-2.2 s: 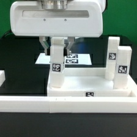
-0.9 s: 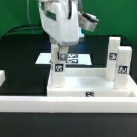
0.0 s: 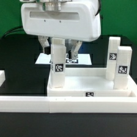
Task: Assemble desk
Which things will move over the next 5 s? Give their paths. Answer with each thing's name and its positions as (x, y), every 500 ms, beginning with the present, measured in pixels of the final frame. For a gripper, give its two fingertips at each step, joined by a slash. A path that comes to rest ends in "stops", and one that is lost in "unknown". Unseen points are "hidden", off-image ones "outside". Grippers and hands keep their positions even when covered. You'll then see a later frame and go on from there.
gripper: (49, 54)/(70, 57) (45, 55)/(71, 56) (43, 56)/(71, 56) (51, 56)/(63, 56) (51, 56)/(63, 57) (50, 56)/(59, 58) (55, 55)/(59, 58) (55, 55)/(60, 60) (51, 54)/(69, 59) (45, 56)/(70, 59) (45, 57)/(73, 58)

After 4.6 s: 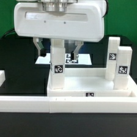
white desk leg: (58, 67) (58, 67) (58, 67) (58, 68) (58, 68) (58, 69) (57, 69) (57, 69) (57, 69) (56, 69) (55, 70)
gripper: (45, 56)/(71, 59) (46, 57)/(74, 58) (51, 58)/(66, 58) (52, 58)/(64, 58) (50, 58)/(62, 59) (50, 57)/(58, 59) (50, 57)/(57, 60) (46, 57)/(68, 61) (42, 57)/(68, 59) (42, 57)/(70, 57) (41, 57)/(67, 56)

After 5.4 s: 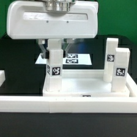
white desk leg: (55, 70) (54, 70) (58, 70) (57, 70) (54, 69) stops
white desk top with attached legs: (85, 84) (86, 85) (88, 84) (88, 84) (87, 85) stops
gripper: (48, 57)/(60, 57) (48, 57)/(60, 57) (52, 57)/(63, 59) (53, 57)/(61, 59) (54, 56)/(55, 59) (55, 56)/(60, 60) (51, 56)/(69, 60) (43, 57)/(69, 59) (41, 58)/(69, 58) (45, 58)/(62, 58) (47, 58)/(59, 58)

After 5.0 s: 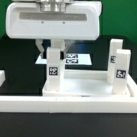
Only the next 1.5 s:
white desk leg: (53, 69) (51, 68) (50, 67) (50, 67)
white desk top with attached legs: (86, 85) (84, 84) stops
gripper: (47, 58)/(59, 58) (46, 57)/(57, 58) (44, 56)/(55, 58) (45, 37)/(68, 38)

